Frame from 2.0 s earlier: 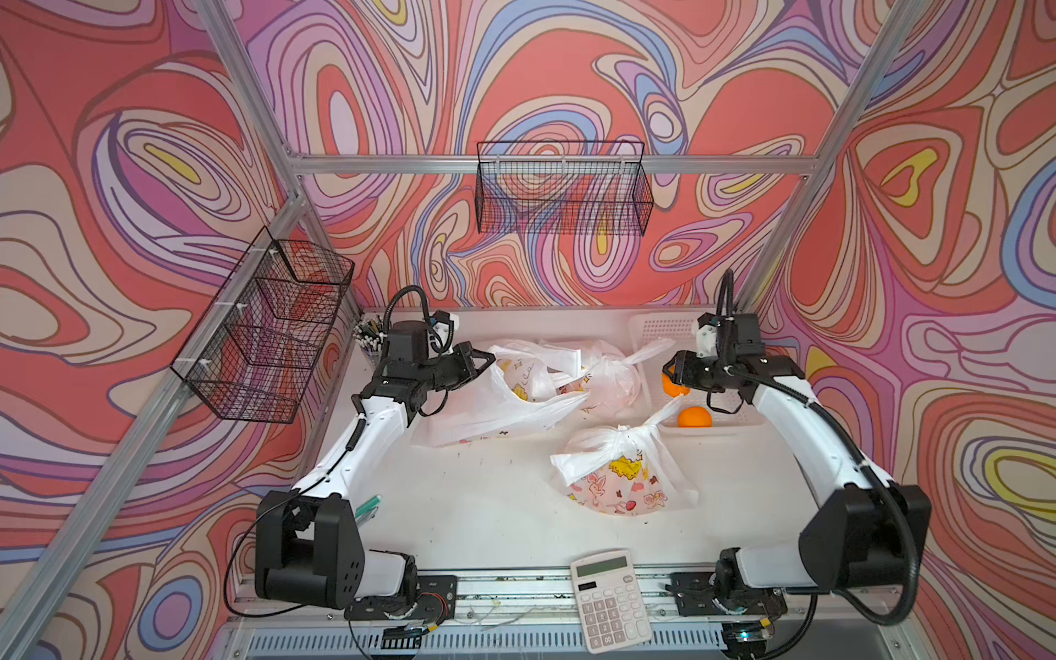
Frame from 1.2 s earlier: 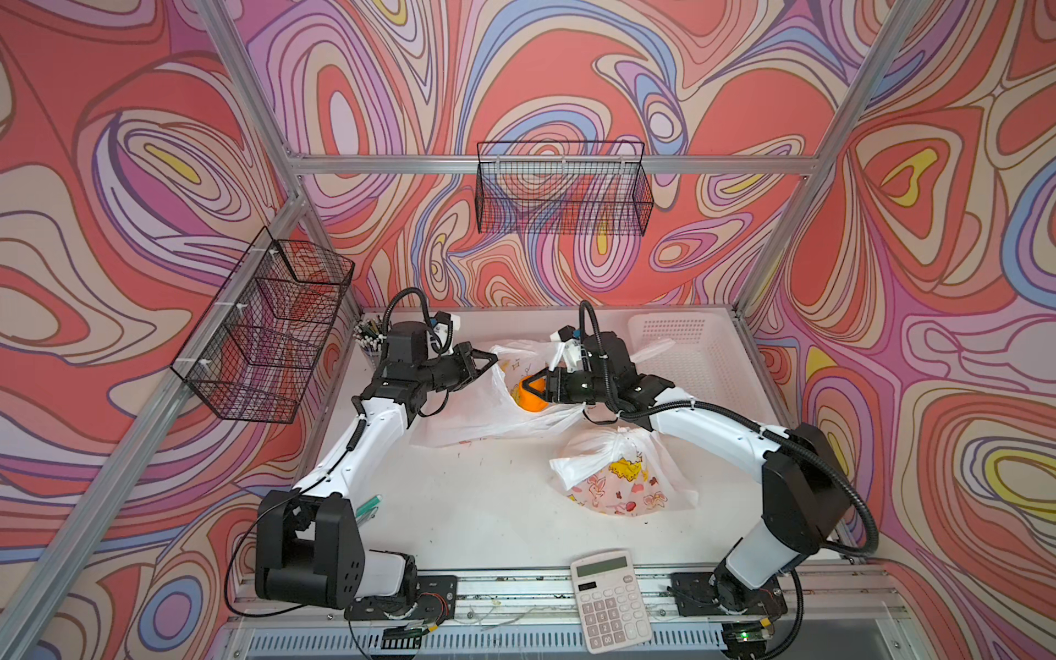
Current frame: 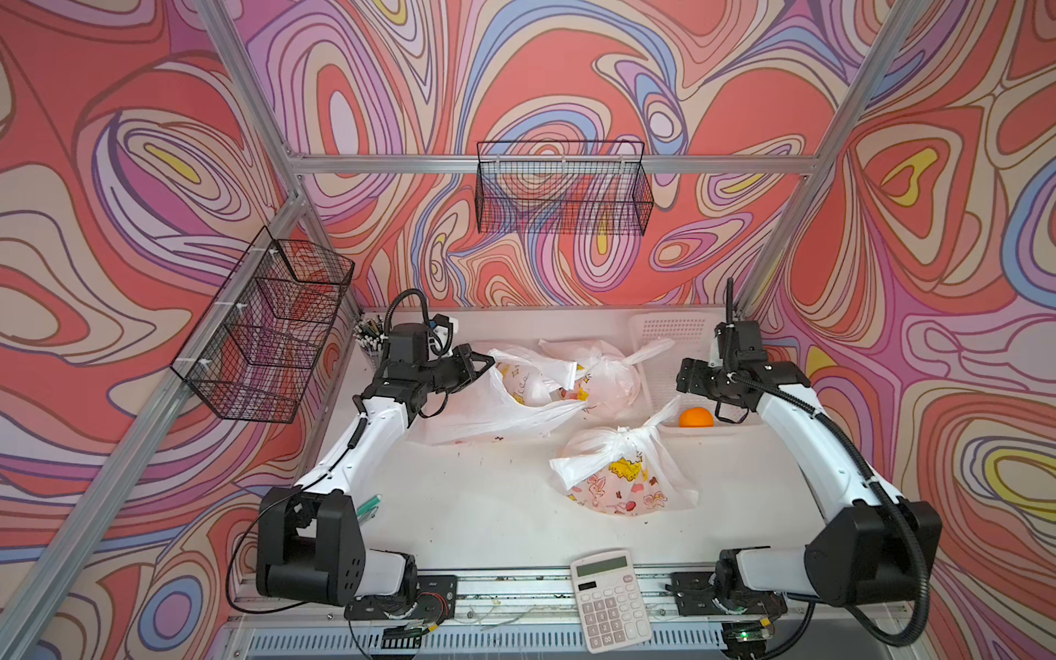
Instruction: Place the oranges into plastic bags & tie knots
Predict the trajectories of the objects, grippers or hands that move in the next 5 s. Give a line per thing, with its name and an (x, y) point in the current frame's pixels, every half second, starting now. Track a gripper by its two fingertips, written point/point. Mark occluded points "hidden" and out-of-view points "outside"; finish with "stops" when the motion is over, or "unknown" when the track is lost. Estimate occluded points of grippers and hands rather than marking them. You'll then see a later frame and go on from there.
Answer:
orange: (695, 419) (693, 419) (683, 403) (620, 378) (533, 396) (521, 396) hidden hidden hidden hidden hidden
robot's left gripper: (493, 361)/(493, 361) (493, 362)/(493, 362) (492, 362)/(493, 362) (493, 363)/(494, 363) (494, 362)/(494, 362) (494, 362)/(494, 362) (495, 363)/(495, 362) (494, 363)/(495, 363) (523, 368)/(541, 378) (523, 431)/(539, 452) (537, 449)/(555, 485)
robot's right gripper: (678, 379)/(715, 388) (675, 414)/(707, 419) (681, 402)/(705, 406) (600, 359)/(618, 361) (520, 388)/(536, 389) (512, 382)/(536, 384) (546, 387)/(570, 386) (558, 378)/(561, 378) (591, 354)/(591, 354) stops

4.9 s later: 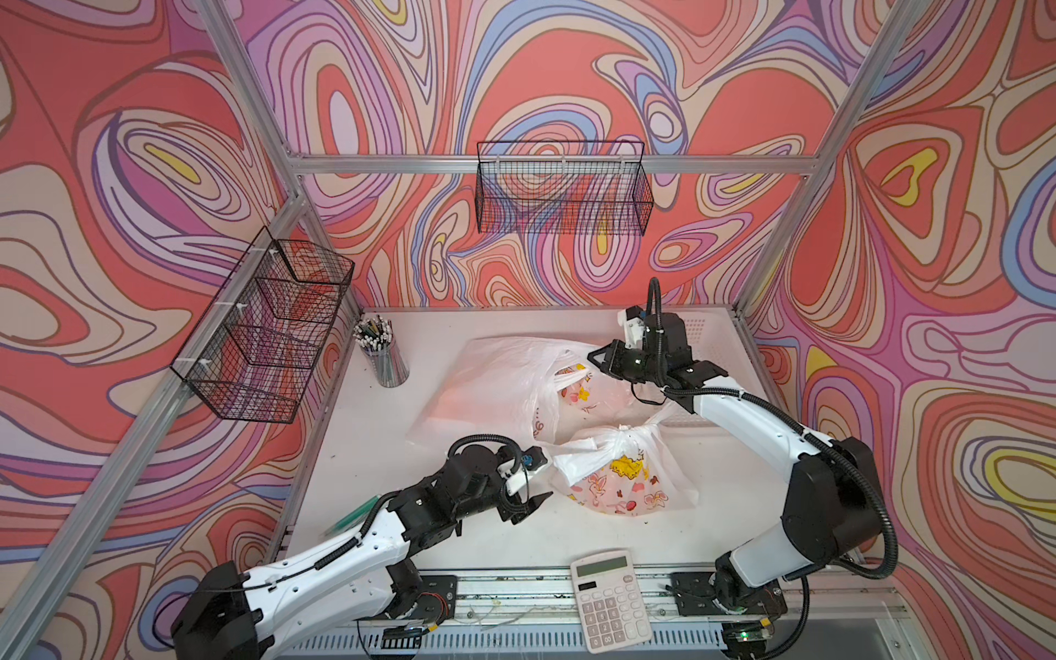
white printed plastic bag: (498, 394) (497, 394) (502, 390) (525, 378) (523, 400) stops
robot's left gripper: (533, 456)/(550, 492) (545, 439)/(562, 471) (547, 441)/(547, 442) (486, 357)/(487, 357) (475, 344)/(476, 344) (467, 353)/(467, 353) (469, 352)/(469, 352) (469, 352)/(469, 352) (451, 364)/(472, 368) (454, 361)/(482, 366) (462, 353)/(483, 353)
robot's right gripper: (589, 356)/(589, 356) (589, 356)/(589, 356) (587, 356)/(587, 356) (586, 310)/(586, 310) (595, 291)/(600, 293) (604, 330)/(624, 313) (532, 343)/(543, 314) (503, 344)/(508, 326) (514, 330)/(514, 330) stops

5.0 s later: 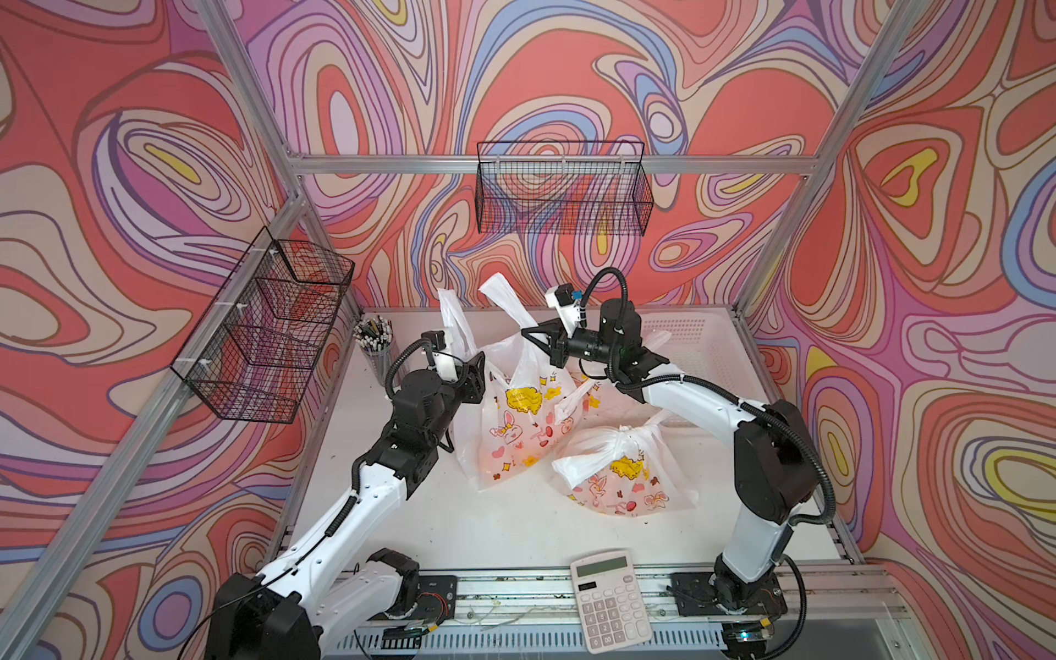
robot's left gripper: (462, 353)/(483, 353) (475, 354)/(475, 354) (508, 372)/(509, 373) (523, 372)/(525, 379) (533, 366)/(536, 378) (536, 371)/(539, 380) (537, 377)/(537, 378) (537, 378)/(537, 378) (533, 371)/(533, 371) stops
robot's right gripper: (522, 331)/(522, 331) (548, 338)/(548, 338) (555, 372)/(555, 372) (553, 379)/(553, 379) (553, 379)/(553, 379) (547, 378)/(547, 378) (562, 370)/(564, 344) (530, 346)/(527, 317) (552, 352)/(552, 352) (568, 330)/(569, 320) (533, 344)/(537, 315)

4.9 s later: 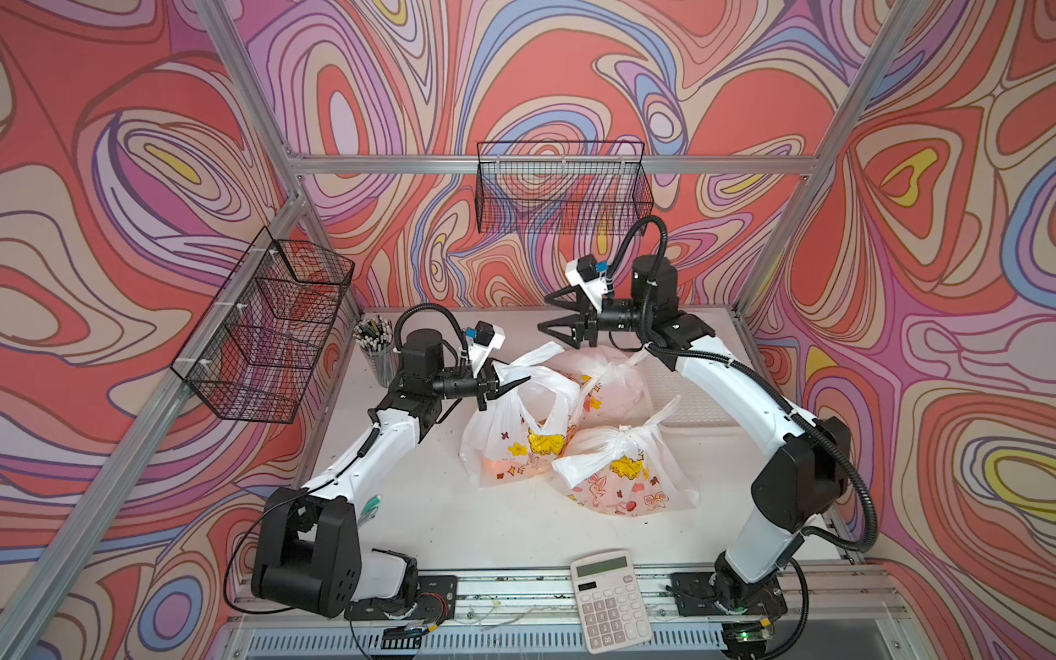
robot's left gripper: (529, 375)/(529, 376) (529, 376)/(529, 376) (528, 375)/(528, 375) (518, 369)/(522, 376) (532, 380)/(535, 387) (524, 383)/(530, 392) (466, 373)/(486, 381) (494, 367)/(502, 359) (516, 364)/(518, 360) (514, 358)/(514, 358) (503, 359)/(503, 359)
robot's right gripper: (539, 326)/(545, 300) (532, 389)/(532, 361) (529, 386)/(530, 374) (532, 377)/(532, 377) (527, 361)/(527, 361) (521, 362)/(521, 362) (521, 362)/(521, 362) (520, 362)/(520, 362) (519, 363)/(519, 363) (529, 376)/(538, 359) (521, 420)/(539, 390)

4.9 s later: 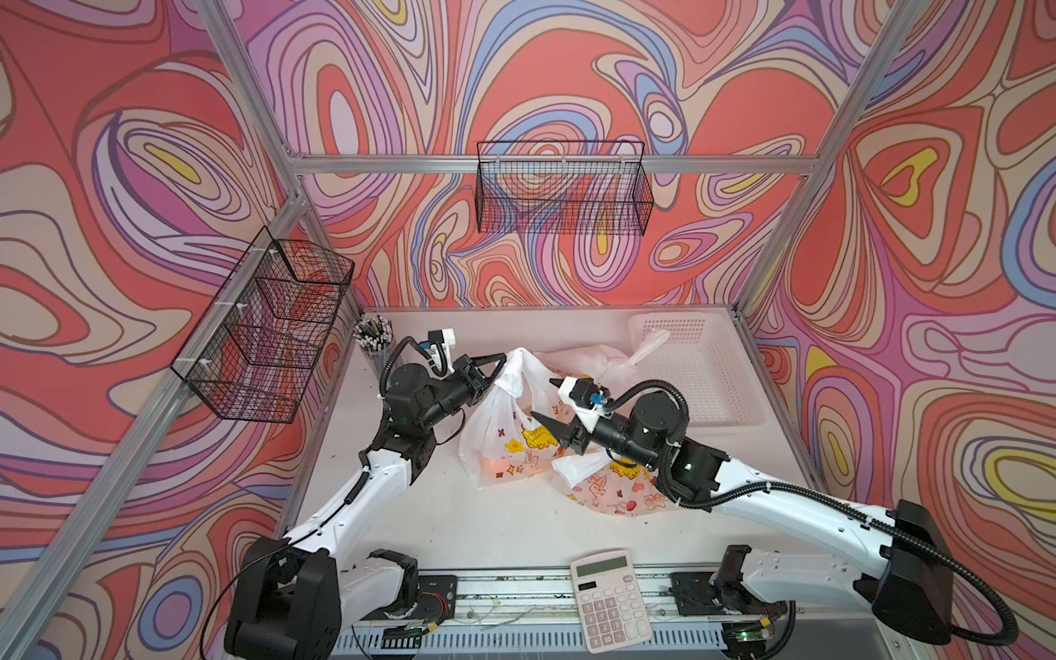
white printed plastic bag: (513, 424) (512, 424) (512, 424) (505, 405) (498, 386) (508, 408) stops
robot's left gripper: (505, 357)/(505, 357) (500, 363)/(500, 363) (500, 362)/(500, 362) (482, 320)/(482, 320) (471, 336)/(471, 336) (432, 395)/(432, 395) (410, 389)/(438, 380) (368, 409)/(413, 393) (376, 421)/(419, 408) (386, 416)/(428, 407) (403, 408)/(444, 406)
robot's right gripper: (532, 412)/(549, 383) (500, 411)/(516, 385) (501, 388)/(505, 382) (506, 343)/(506, 343) (551, 327)/(551, 327) (591, 362)/(591, 362) (581, 350)/(606, 341) (679, 358)/(718, 363) (681, 386)/(717, 394) (669, 372)/(705, 374) (668, 370)/(705, 372)

